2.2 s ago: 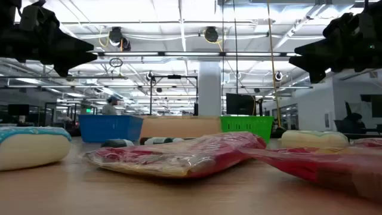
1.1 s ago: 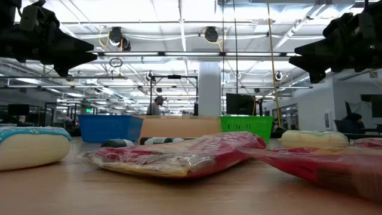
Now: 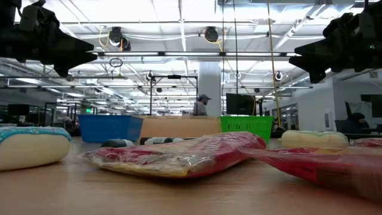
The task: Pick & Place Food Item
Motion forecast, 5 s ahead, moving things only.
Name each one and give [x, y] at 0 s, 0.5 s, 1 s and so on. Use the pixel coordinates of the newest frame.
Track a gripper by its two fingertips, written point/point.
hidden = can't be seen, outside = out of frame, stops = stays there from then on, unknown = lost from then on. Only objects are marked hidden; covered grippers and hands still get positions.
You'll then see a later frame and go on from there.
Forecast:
robot's right gripper: [297, 64]/[291, 71] [297, 64]/[291, 71] [297, 64]/[291, 71] [297, 64]/[291, 71] [295, 51]/[291, 63] [293, 49]/[290, 63] [292, 53]/[290, 68] [288, 73]/[289, 87] outside [297, 41]/[291, 54] [308, 117]/[305, 116]

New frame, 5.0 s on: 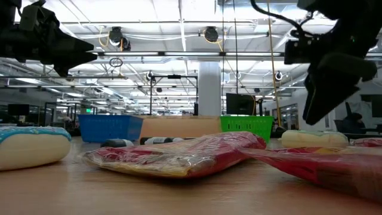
donut with pale green icing: [315, 141] [315, 141] [316, 141] [291, 106] [265, 72] [247, 84] [234, 105] [234, 111] [235, 115] [236, 115] hidden
robot's right gripper: [308, 117]/[305, 116] [312, 136]/[307, 135] [316, 144]/[312, 143] [310, 126]/[307, 127] [269, 75]/[267, 81] [238, 71]/[240, 74] [238, 106]/[242, 107] [241, 111]/[245, 112] [243, 113]/[246, 114] stops

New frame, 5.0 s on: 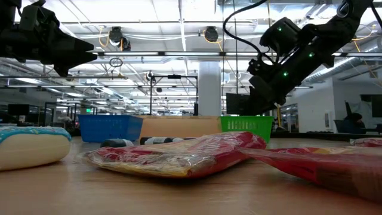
donut with chocolate icing: hidden hidden hidden hidden hidden hidden hidden hidden hidden [35, 128] [125, 70]
robot's left gripper: [97, 57]/[94, 48] [97, 57]/[94, 48] [97, 57]/[94, 48] [97, 56]/[94, 48] [98, 47]/[94, 36] [99, 42]/[94, 25] [42, 99]/[43, 89] [19, 139]/[17, 142] [27, 147]/[23, 150] [41, 133]/[40, 133] [148, 65]/[149, 65]
robot's right gripper: [242, 114]/[249, 115] [235, 92]/[240, 97] [232, 54]/[229, 68] outside outside outside/[289, 12] outside/[291, 13] [312, 3]/[291, 16] [312, 3]/[291, 16] [312, 3]/[291, 16] [302, 12]/[284, 25]

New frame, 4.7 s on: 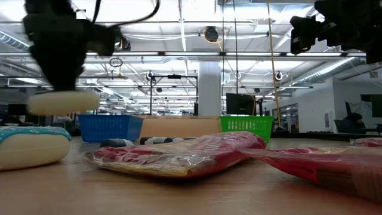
donut with chocolate icing: [63, 103] [165, 48] [208, 58] [215, 62] [217, 63] [218, 64] [225, 72] [234, 82] [243, 91] [243, 102] [242, 111]
robot's left gripper: [81, 107]/[81, 106] [171, 50]/[172, 50] [209, 55]/[210, 56] [216, 59]/[217, 60] [216, 59]/[217, 60] [216, 58]/[218, 59] [210, 52]/[222, 53] [210, 41]/[221, 37] [210, 49]/[222, 44] stops
robot's right gripper: [312, 3]/[291, 17] [279, 33]/[270, 43] [259, 48]/[256, 57] [229, 54]/[230, 64] [219, 55]/[221, 64] [220, 59]/[221, 64] [222, 65]/[223, 68] [235, 70]/[235, 73] [245, 85]/[245, 88] [244, 100]/[244, 102] [244, 109]/[244, 111]

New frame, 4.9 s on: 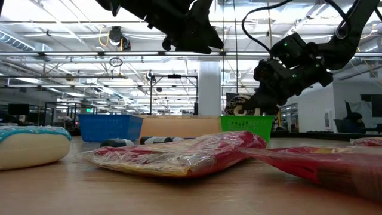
robot's left gripper: [210, 51]/[222, 46] [210, 51]/[222, 46] [210, 51]/[222, 46] [210, 51]/[222, 46] [210, 51]/[222, 46] [210, 51]/[222, 46] [208, 56]/[220, 51] [205, 70]/[211, 50] [89, 94]/[90, 75] [49, 108]/[31, 97] [35, 138]/[12, 134]
robot's right gripper: [244, 107]/[244, 110] [244, 110]/[245, 112] [244, 108]/[245, 114] [244, 110]/[245, 115] [242, 108]/[243, 111] [242, 100]/[243, 104] [245, 76]/[246, 85] [273, 9]/[261, 28] outside outside outside

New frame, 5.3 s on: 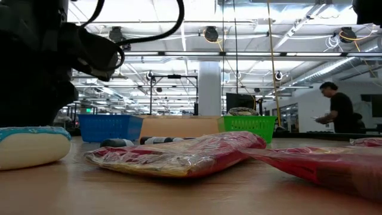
donut with blue icing: [27, 148] [40, 125] [106, 67] [172, 31] [161, 53] [153, 47] [183, 43] [215, 58] [215, 66] [214, 69] [214, 70]
robot's left gripper: [30, 155]/[2, 157] [24, 150]/[16, 150] [126, 73]/[126, 71] [190, 23]/[192, 22] [162, 56]/[163, 56] [145, 42]/[146, 41] [187, 43]/[189, 42] [216, 62]/[218, 63] [213, 66]/[215, 66] [211, 69]/[213, 70] [211, 69]/[213, 69]
robot's right gripper: outside outside outside [269, 8]/[256, 22] [252, 52]/[253, 55] [255, 51]/[256, 53] [243, 55]/[244, 60] [234, 61]/[236, 68] [224, 54]/[229, 68] [217, 61]/[224, 70] [219, 62]/[223, 68]

